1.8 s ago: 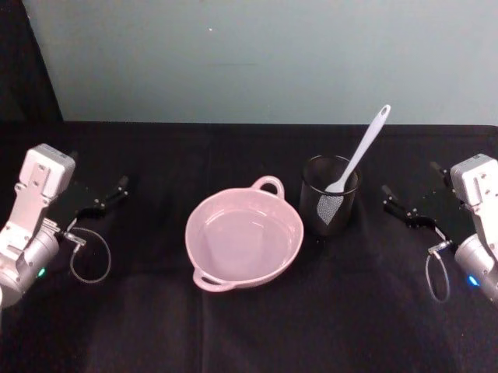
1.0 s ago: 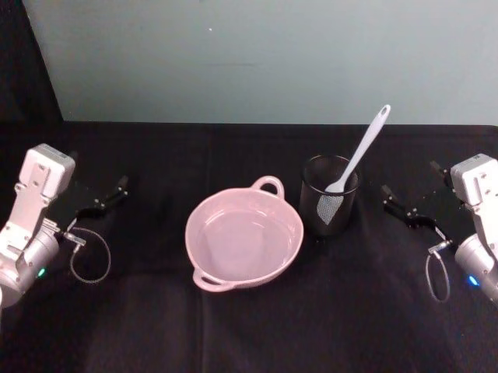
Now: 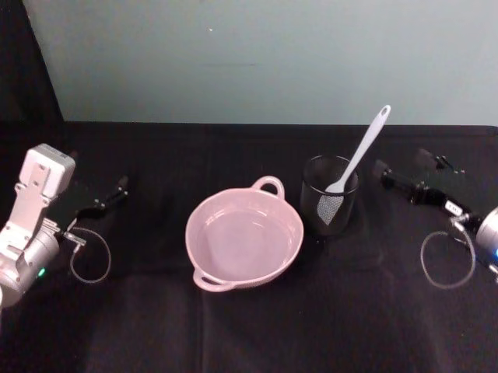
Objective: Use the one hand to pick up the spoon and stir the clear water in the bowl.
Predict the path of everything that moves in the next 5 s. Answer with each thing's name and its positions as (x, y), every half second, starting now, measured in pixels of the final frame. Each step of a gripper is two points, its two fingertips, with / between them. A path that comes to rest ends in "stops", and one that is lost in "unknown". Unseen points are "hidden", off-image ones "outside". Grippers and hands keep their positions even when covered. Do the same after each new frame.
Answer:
light grey silicone spatula: (352, 166) (352, 166) (351, 165) (349, 164) (349, 164) (349, 164) (349, 164) (348, 163) (350, 159) (364, 135) (343, 122)
robot's right gripper: (376, 168)/(417, 155) (363, 141)/(394, 144) (343, 134)/(375, 136) (344, 133)/(376, 136) (343, 127)/(375, 131) (341, 126)/(373, 131) (346, 126)/(368, 129) (355, 128)/(362, 129) (357, 126)/(362, 127) (370, 102)/(376, 101) (367, 66)/(373, 64)

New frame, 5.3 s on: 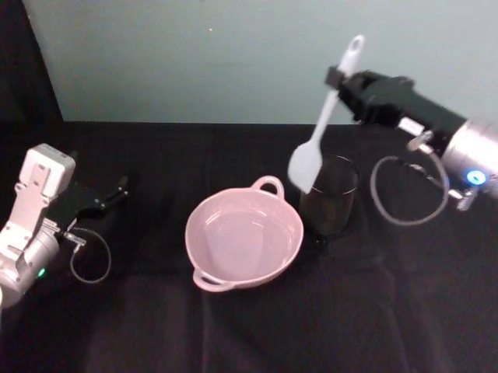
light grey silicone spatula: (325, 117) (268, 168) (251, 202) (239, 225) (221, 212) (224, 187) (245, 181) (245, 202) (226, 208) (226, 179) (249, 169)
robot's right gripper: (328, 78)/(333, 75) (262, 138)/(267, 133) (242, 178)/(246, 172) (229, 200)/(232, 194) (208, 189)/(212, 184) (212, 160)/(216, 155) (238, 150)/(242, 145) (239, 183)/(243, 178) (210, 191)/(213, 185) (215, 149)/(220, 144) (244, 137)/(248, 132)

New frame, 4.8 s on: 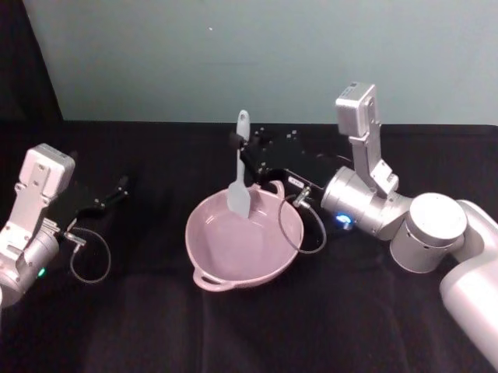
light grey silicone spatula: (240, 166) (262, 173) (243, 194) (223, 201) (229, 183) (246, 182) (244, 203) (230, 207) (226, 185) (247, 172) (256, 194)
robot's right gripper: (233, 138)/(237, 134) (253, 148)/(257, 143) (242, 177)/(246, 171) (212, 177)/(216, 172) (217, 157)/(222, 152) (239, 156)/(244, 151) (243, 180)/(247, 174) (216, 184)/(220, 178) (214, 159)/(219, 155) (236, 146)/(241, 141) (246, 170)/(251, 165)

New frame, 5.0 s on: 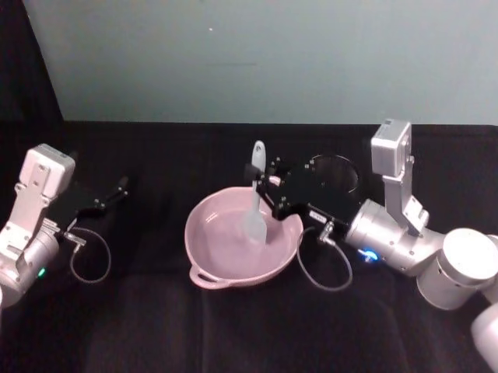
light grey silicone spatula: (256, 194) (232, 216) (230, 192) (238, 174) (245, 190) (247, 198) (259, 172) (273, 145) (300, 119) (334, 98) (355, 105)
robot's right gripper: (246, 170)/(251, 165) (223, 191)/(227, 185) (209, 168)/(213, 163) (227, 144)/(232, 140) (241, 162)/(246, 157) (230, 178)/(235, 173) (246, 141)/(251, 136) (270, 108)/(275, 105) (304, 75)/(309, 73) (345, 53)/(350, 53) (366, 64)/(371, 64)

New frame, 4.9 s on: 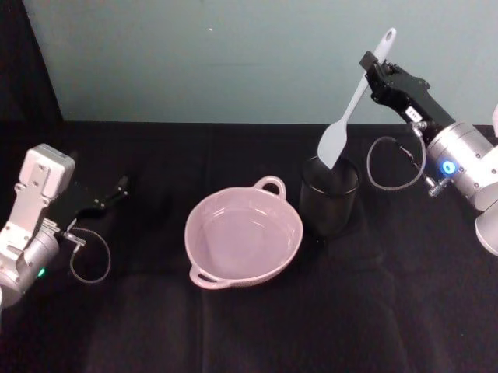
light grey silicone spatula: (356, 100) (353, 123) (355, 141) (357, 153) (356, 158) (354, 162) (354, 165) stops
robot's right gripper: (365, 60)/(370, 60) (362, 87)/(367, 88) (369, 104)/(373, 105) (368, 117)/(373, 117) (366, 123)/(371, 124) (365, 125)/(370, 126) (365, 128)/(370, 129) (362, 131)/(366, 131) (360, 130)/(367, 131) (351, 128)/(373, 131) (357, 133)/(392, 134)

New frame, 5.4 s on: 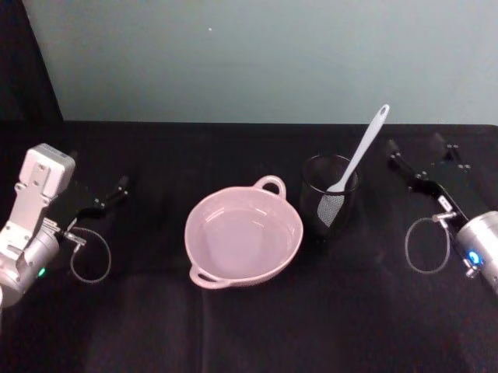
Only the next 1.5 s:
robot's right gripper: (385, 147)/(429, 139) (417, 145)/(465, 141) stops

